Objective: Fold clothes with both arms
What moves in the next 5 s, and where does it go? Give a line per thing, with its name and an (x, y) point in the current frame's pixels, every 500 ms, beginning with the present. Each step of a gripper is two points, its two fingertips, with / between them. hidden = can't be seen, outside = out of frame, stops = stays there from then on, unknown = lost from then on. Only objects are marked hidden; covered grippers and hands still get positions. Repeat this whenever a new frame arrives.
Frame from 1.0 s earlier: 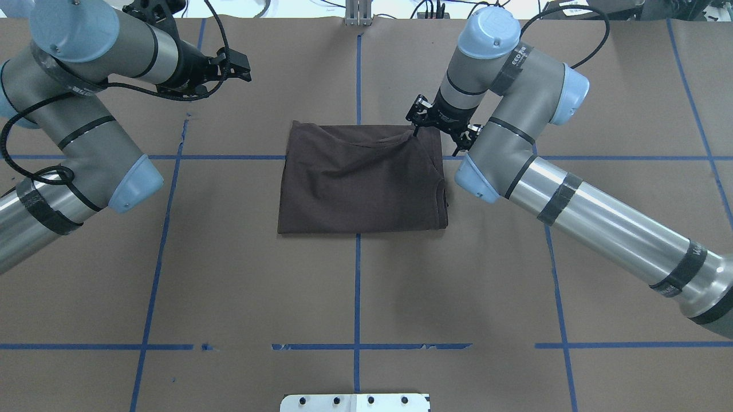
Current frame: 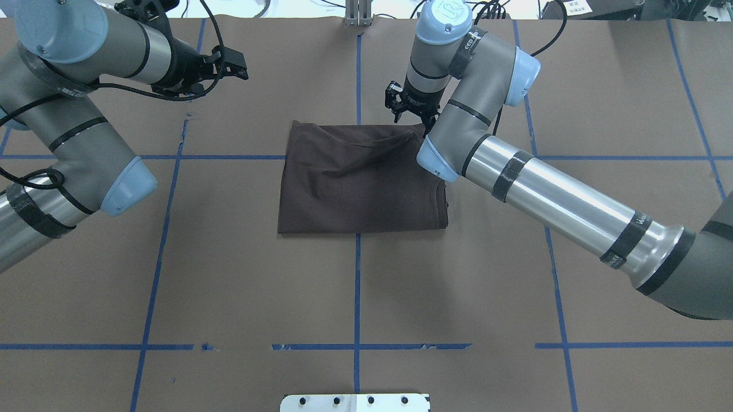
dark brown folded shirt: (362, 180) (362, 180) (362, 179) (371, 173) (380, 166) stops
robot's left gripper: (205, 90)/(245, 75) (203, 89)/(243, 75) (204, 89)/(243, 74) (204, 90)/(244, 75) (203, 91)/(243, 76) (185, 102)/(225, 90) (64, 99)/(110, 101) outside outside outside outside
robot's right gripper: (398, 121)/(426, 136) (403, 126)/(420, 135) (410, 130)/(410, 131) (431, 122)/(431, 122) (441, 107)/(452, 111) (484, 66)/(522, 74) (599, 65)/(645, 67) outside outside outside outside

